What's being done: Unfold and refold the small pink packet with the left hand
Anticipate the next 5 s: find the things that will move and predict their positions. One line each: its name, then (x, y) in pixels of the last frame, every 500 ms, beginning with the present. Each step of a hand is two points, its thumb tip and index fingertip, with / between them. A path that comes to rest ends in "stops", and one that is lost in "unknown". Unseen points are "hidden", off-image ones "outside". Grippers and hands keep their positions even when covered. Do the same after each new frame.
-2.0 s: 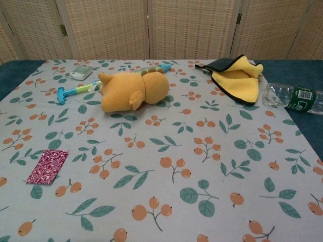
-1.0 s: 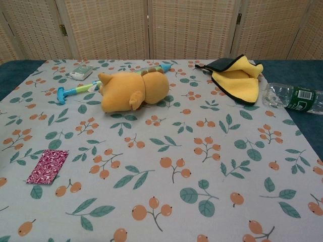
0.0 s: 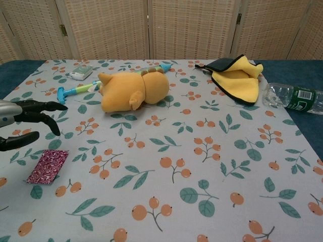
pink patterned card: (48, 167) (48, 167) (48, 167) (48, 167) (22, 166) (17, 166) (17, 166) (16, 166) (10, 165) (5, 163) (5, 163)
pink patterned card: hidden hidden hidden hidden (35, 166) (35, 166) (35, 167) (33, 167) (25, 166) (18, 165) (17, 165)
left robot hand: (39, 134)/(59, 135) (46, 155)/(60, 156) (47, 165)/(59, 164) (48, 167)/(58, 167) (19, 161)/(30, 162) (26, 160)/(36, 161) (42, 165)/(50, 166) (40, 168)/(47, 169) (27, 166)/(35, 169) (18, 165)/(26, 168) (14, 163)/(23, 167)

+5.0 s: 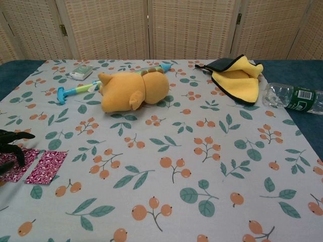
pink patterned card: (5, 163) (4, 161) (4, 160) (3, 158) (3, 155) stops
left robot hand: (14, 163)/(23, 167) (0, 162)/(9, 164) (0, 161)/(4, 163) (0, 163)/(6, 165) (5, 164)/(10, 161) (18, 160)/(34, 144) (36, 169)/(56, 137) (38, 181)/(58, 148) (37, 183)/(57, 149) (39, 184)/(59, 149) (41, 185)/(59, 150)

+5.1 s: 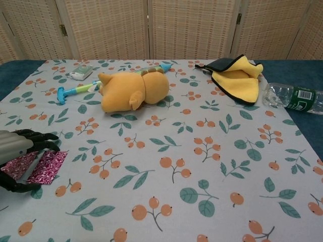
pink patterned card: (16, 165) (16, 165) (16, 165) (16, 165) (16, 165) (16, 165) (16, 165) (16, 165) (17, 165) (12, 159) (6, 154)
pink patterned card: (47, 167) (45, 166) (28, 157) (2, 150) (2, 152) stops
left robot hand: (41, 186)/(60, 151) (36, 185)/(59, 149) (18, 171)/(40, 140) (0, 164)/(5, 134) (0, 172)/(0, 141) (0, 176)/(0, 140) (0, 176)/(13, 138) (0, 180)/(27, 143) (2, 182)/(31, 148) (2, 175)/(24, 143) (0, 170)/(12, 140)

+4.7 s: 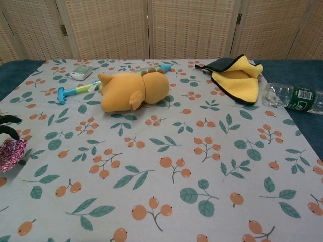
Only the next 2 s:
pink patterned card: (9, 156) (4, 153) stops
left robot hand: (0, 170)/(19, 139) (0, 171)/(7, 140) (0, 172)/(1, 138) (0, 172)/(2, 136) outside

